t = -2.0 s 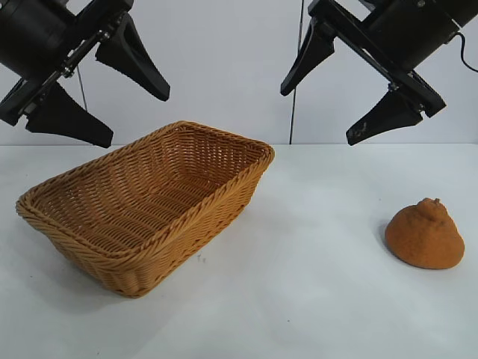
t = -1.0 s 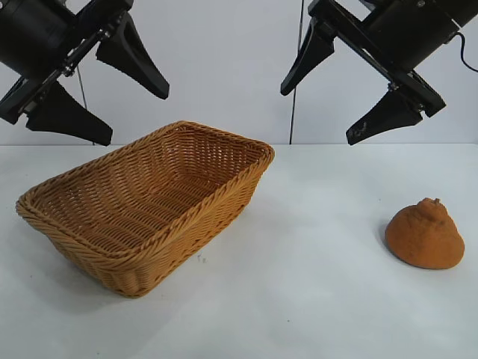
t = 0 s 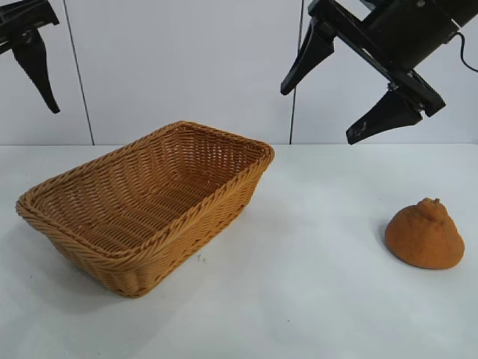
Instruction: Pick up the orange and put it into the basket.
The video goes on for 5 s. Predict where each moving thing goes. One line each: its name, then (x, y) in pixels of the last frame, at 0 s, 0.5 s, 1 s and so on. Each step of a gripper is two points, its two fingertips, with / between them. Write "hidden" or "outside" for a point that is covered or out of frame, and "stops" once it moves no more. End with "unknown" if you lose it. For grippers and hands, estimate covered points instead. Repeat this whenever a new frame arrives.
brown wicker basket: (145, 205) (145, 205) (145, 205) (145, 205) (175, 193) (188, 171) (202, 197) (210, 223) stops
left gripper: (58, 112)/(0, 147) (60, 169)/(0, 211) (100, 213)/(31, 267) (90, 240)/(59, 266) (85, 210)/(69, 222) (91, 169)/(69, 170) (105, 185)/(84, 182) (119, 210)/(90, 211) (128, 181)/(65, 197) (45, 116)/(0, 124) (7, 102)/(0, 109)

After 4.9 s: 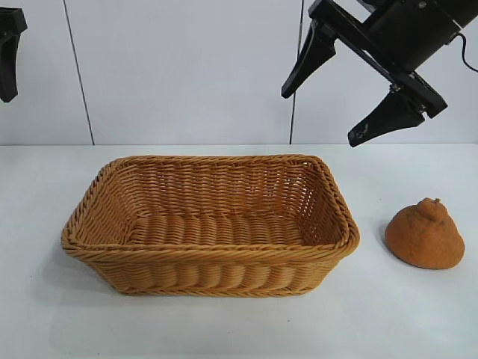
plush orange: (424, 236) (424, 236) (424, 236) (424, 236) (424, 236) (424, 236) (426, 235) (429, 233) (428, 169) (357, 118) (248, 129)
right gripper: (284, 97)/(350, 145) (284, 97)/(350, 145) (284, 97)/(350, 145) (289, 106)/(358, 150) (358, 114)/(439, 127) (403, 132)/(477, 141) (405, 180)/(470, 183) (420, 223)/(456, 215) (423, 171)/(452, 159) (352, 121)/(382, 104) (244, 135)/(273, 118)

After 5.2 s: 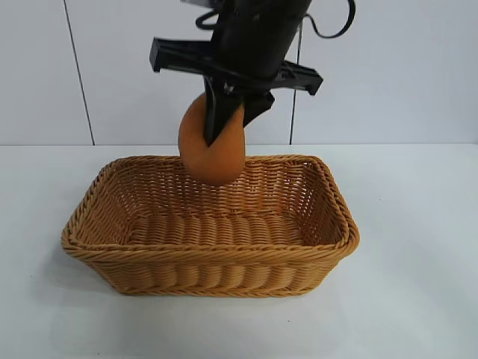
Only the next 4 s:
plush orange: (212, 139) (217, 216) (221, 222) stops
right gripper: (208, 145)/(237, 129) (212, 220)/(238, 205) (191, 158)/(258, 151) (230, 64)/(300, 65) (359, 66)/(426, 67) (399, 108)/(470, 115) (477, 170)/(477, 179) outside outside

